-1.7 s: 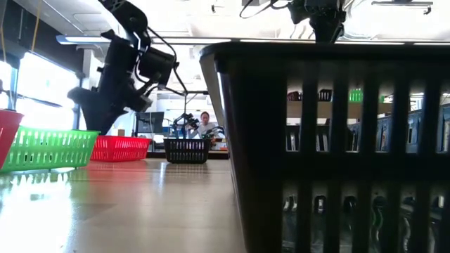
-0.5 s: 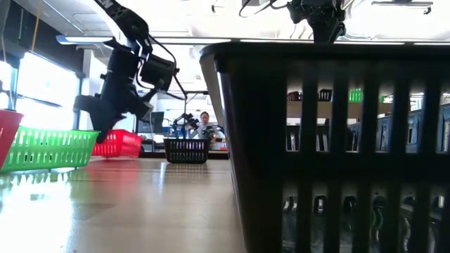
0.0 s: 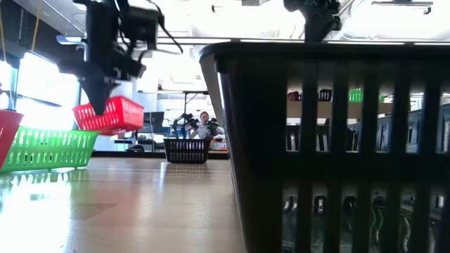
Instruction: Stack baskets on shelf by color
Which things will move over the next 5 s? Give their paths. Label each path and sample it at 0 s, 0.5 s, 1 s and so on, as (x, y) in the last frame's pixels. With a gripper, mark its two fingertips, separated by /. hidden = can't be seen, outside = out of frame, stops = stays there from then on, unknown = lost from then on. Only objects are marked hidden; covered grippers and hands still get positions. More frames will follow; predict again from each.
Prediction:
red plastic basket: (109, 116) (130, 72) (147, 36) (149, 41) (148, 56) (146, 70) (168, 45) (179, 35) (180, 39) (185, 39) (191, 41)
robot's left gripper: (100, 114)/(100, 114) (121, 68)/(121, 68) (138, 20)/(138, 20) (145, 30)/(145, 30) (138, 68)/(138, 68) (141, 65)/(141, 65) (139, 39)/(139, 39) (141, 39)/(141, 39) (139, 46)/(139, 46) (148, 45)/(147, 45) (151, 44)/(151, 44)
robot's right gripper: (305, 53)/(308, 54) (271, 29)/(273, 33) (255, 15)/(257, 19) outside outside/(245, 5) (248, 8)/(251, 14) (240, 0)/(240, 7) (228, 11)/(228, 15) (221, 13)/(225, 22) (217, 27)/(225, 41) (221, 49)/(223, 51)

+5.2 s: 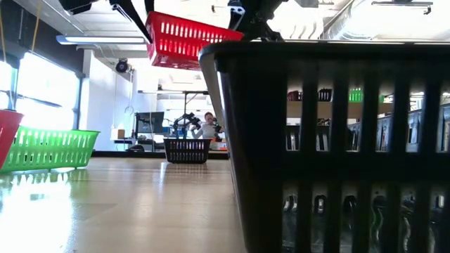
red plastic basket: (194, 43) (197, 41) (214, 56) (227, 25) (255, 39) (270, 50) (272, 64) (277, 79) (278, 83) (279, 86) (281, 88)
robot's left gripper: (157, 41)/(154, 42) (166, 36)/(150, 44) (160, 30)/(141, 41) (156, 34)/(143, 41) (147, 55)/(142, 55) (155, 58)/(156, 57) (157, 58)/(160, 56) stops
robot's right gripper: (223, 52)/(224, 53) (228, 59)/(228, 59) (243, 63)/(243, 63) (248, 30)/(248, 30) (262, 35)/(262, 35) (272, 38)/(272, 38) (265, 43)/(265, 43) (265, 58)/(265, 58) (263, 57)/(263, 57) (260, 64)/(260, 64) (259, 67)/(259, 68)

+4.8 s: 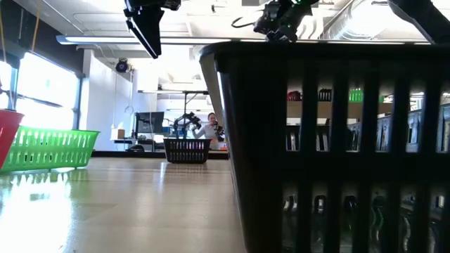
robot's left gripper: (157, 58)/(160, 56) (157, 58)/(160, 56) (157, 58)/(160, 56) (156, 57)/(157, 58) (152, 58)/(152, 59) (152, 58)/(153, 59) (152, 58)/(153, 59) (149, 62)/(156, 62) (150, 70)/(159, 70) (150, 95)/(163, 93) (150, 118)/(166, 114)
robot's right gripper: (259, 67)/(259, 67) (257, 65)/(256, 66) (265, 56)/(264, 59) (260, 48)/(259, 51) (276, 60)/(276, 63) (274, 72)/(274, 74) (271, 68)/(271, 71) (274, 43)/(274, 46) (276, 35)/(276, 38) (278, 39)/(278, 42) (275, 44)/(275, 46)

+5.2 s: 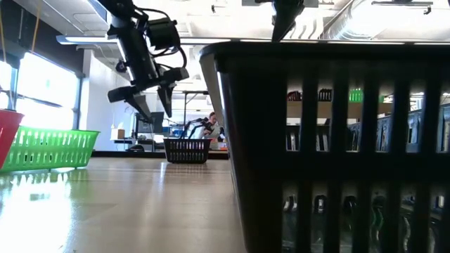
black plastic basket: (187, 150) (187, 150) (186, 146) (185, 141) (179, 98) (179, 66) (181, 44) (182, 39) (186, 41) (191, 44) (206, 46)
robot's left gripper: (153, 122)/(169, 117) (157, 142)/(174, 139) (164, 148)/(170, 147) (165, 132)/(165, 132) (160, 92)/(160, 92) (159, 61)/(159, 61) (163, 36)/(163, 36) (163, 36)/(163, 36) (164, 35)/(164, 35) (165, 36)/(168, 36) (165, 34)/(173, 32)
robot's right gripper: (273, 44)/(273, 47) (273, 45)/(273, 47) (272, 44)/(272, 47) (267, 40)/(268, 43) (244, 19)/(247, 24) (229, 8)/(234, 14) (217, 16)/(228, 25) (204, 27)/(215, 35) (199, 40)/(207, 46) (203, 43)/(203, 43) (221, 49)/(221, 49)

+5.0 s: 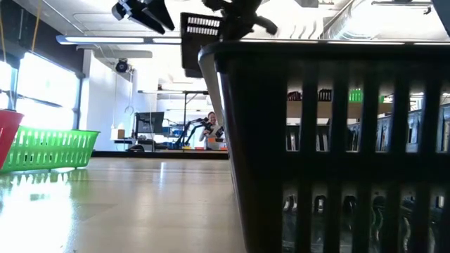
black plastic basket: (209, 46) (244, 37) (280, 43) (303, 56) hidden (314, 84) (314, 85) (312, 86) (309, 86) stops
robot's right gripper: (223, 48)/(223, 48) (256, 37)/(256, 37) (289, 34)/(289, 34) (314, 48)/(314, 48) (317, 61)/(317, 61) (312, 71)/(312, 71) stops

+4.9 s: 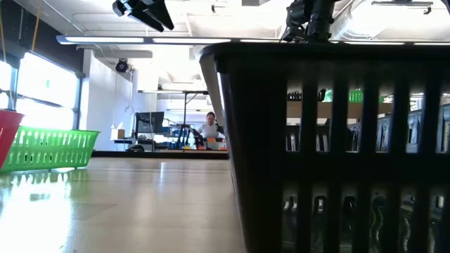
robot's left gripper: (164, 30)/(173, 29) (164, 30)/(173, 28) (164, 30)/(173, 28) (167, 30)/(176, 27) (170, 33)/(177, 27) (161, 41)/(166, 33) (156, 44)/(162, 35) (146, 50)/(152, 42) (132, 57)/(139, 49) stops
robot's right gripper: (310, 72)/(310, 72) (307, 71)/(311, 72) (309, 73)/(316, 74) (309, 57)/(315, 59) (303, 31)/(307, 35) outside (413, 3)/(409, 14) outside outside outside outside

